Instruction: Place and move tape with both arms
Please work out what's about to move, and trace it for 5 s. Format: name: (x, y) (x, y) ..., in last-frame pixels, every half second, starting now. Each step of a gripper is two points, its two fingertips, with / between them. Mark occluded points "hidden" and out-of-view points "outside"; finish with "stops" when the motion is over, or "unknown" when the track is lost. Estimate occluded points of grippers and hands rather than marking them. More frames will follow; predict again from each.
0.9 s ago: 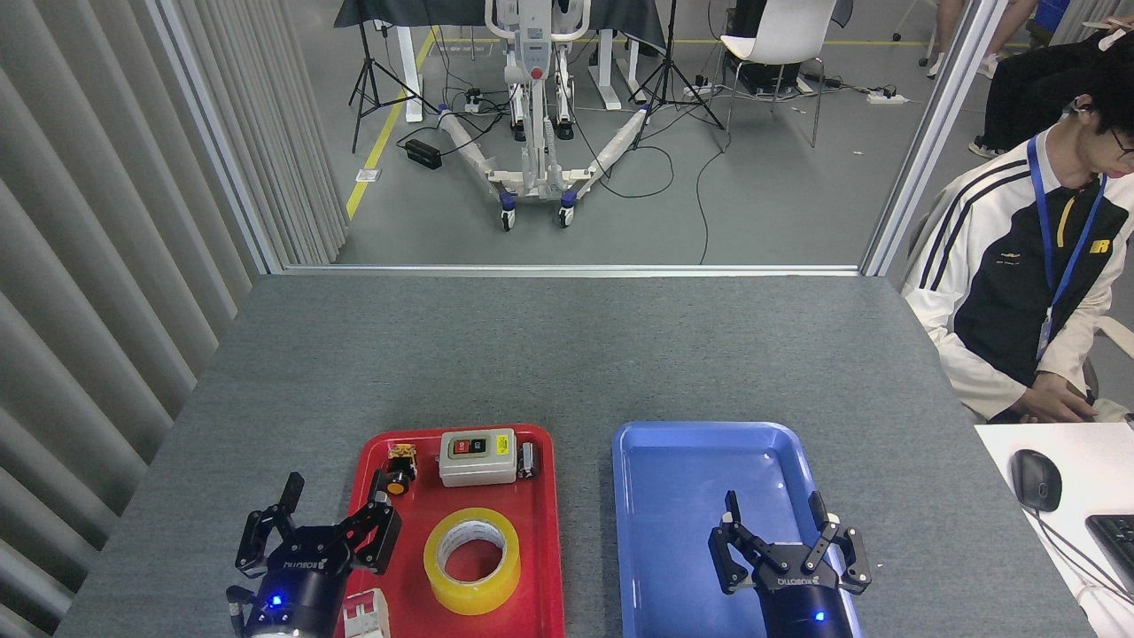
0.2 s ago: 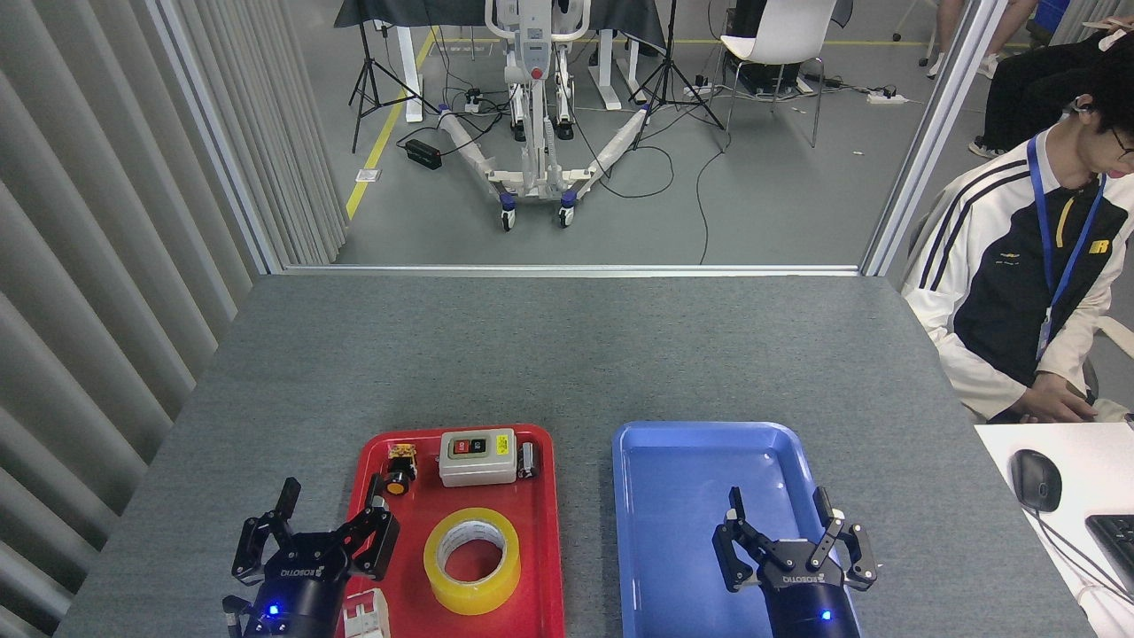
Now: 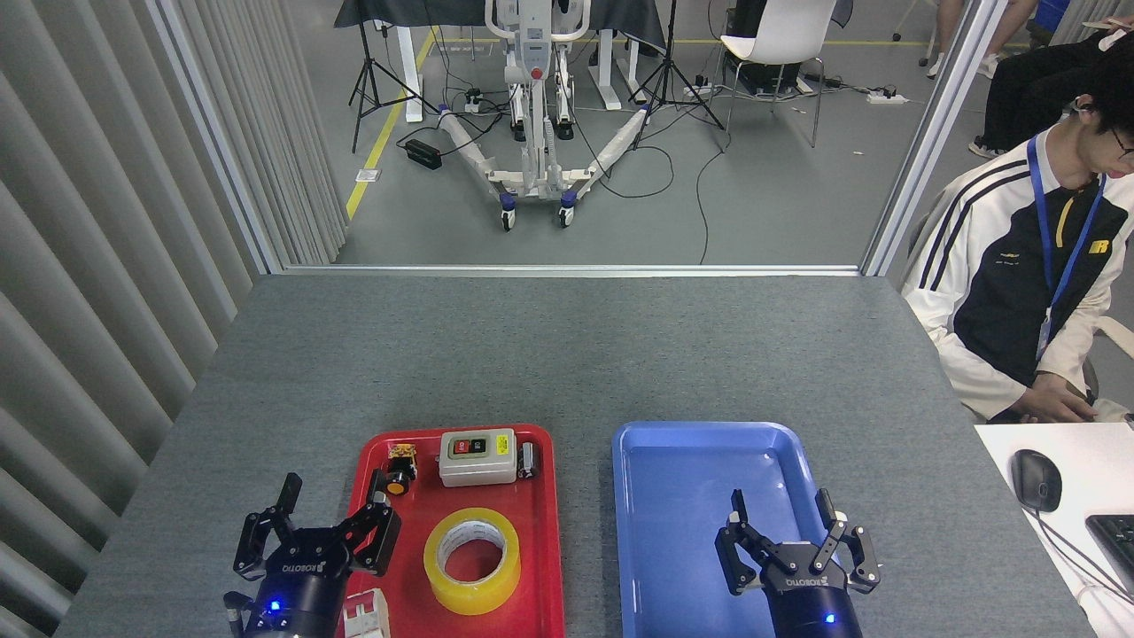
yellow tape roll: (471, 560) (471, 560) (471, 560) (471, 560) (471, 560) (471, 560) (465, 566) (539, 511) (583, 477) (617, 508) (630, 535)
robot's left gripper: (303, 469)/(380, 467) (303, 454)/(381, 452) (323, 474)/(398, 470) (374, 478)/(444, 485) (409, 500)/(474, 518) (410, 525)/(465, 539) (430, 546)/(432, 546) (509, 492)/(509, 492) (562, 455)/(562, 455) (594, 490)/(594, 490) (604, 499)/(615, 512)
robot's right gripper: (813, 492)/(736, 494) (813, 494)/(735, 496) (818, 495)/(740, 496) (820, 496)/(742, 496) (818, 495)/(740, 496) (816, 497)/(738, 498) (811, 500)/(733, 500) (804, 509)/(726, 511) (718, 522)/(651, 576) (676, 532)/(613, 597) (599, 564)/(585, 581)

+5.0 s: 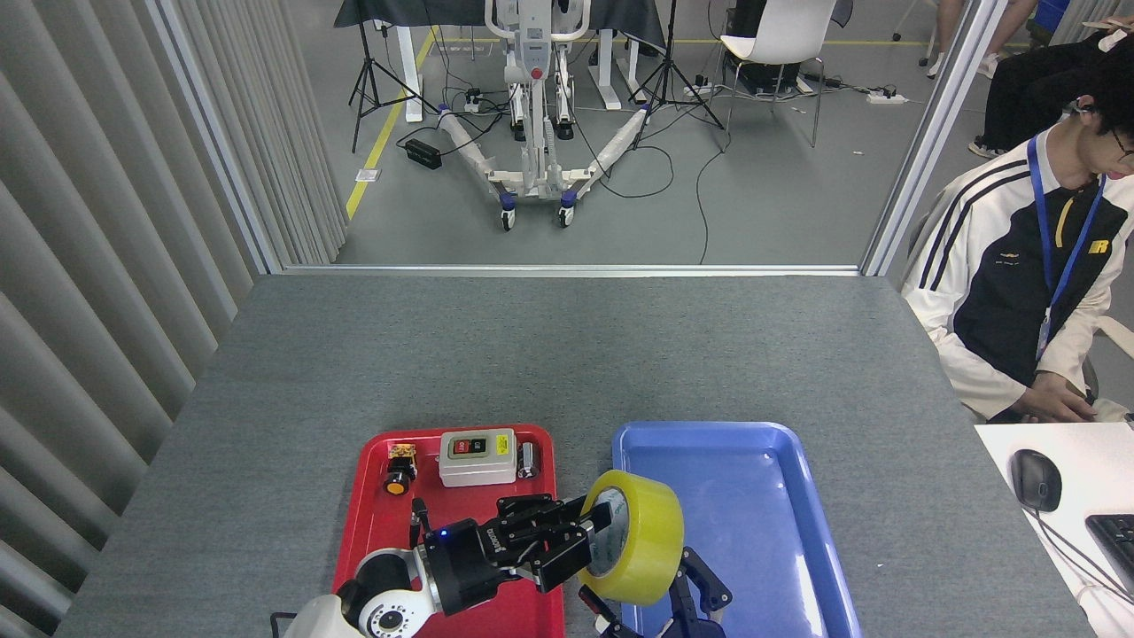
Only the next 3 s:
yellow tape roll: (631, 537) (668, 576) (788, 549) (792, 537) (771, 552) (734, 558) (735, 564)
robot's left gripper: (597, 495)/(618, 521) (551, 446)/(579, 479) (402, 431)/(441, 443) (317, 452)/(392, 456) (329, 465)/(397, 463) (337, 465)/(406, 466) (337, 458)/(407, 461)
robot's right gripper: (597, 567)/(585, 580) (607, 580)/(605, 583) (735, 543)/(730, 546) (741, 547)/(734, 551) (770, 545)/(703, 566) (782, 498)/(710, 515) (857, 484)/(776, 488)

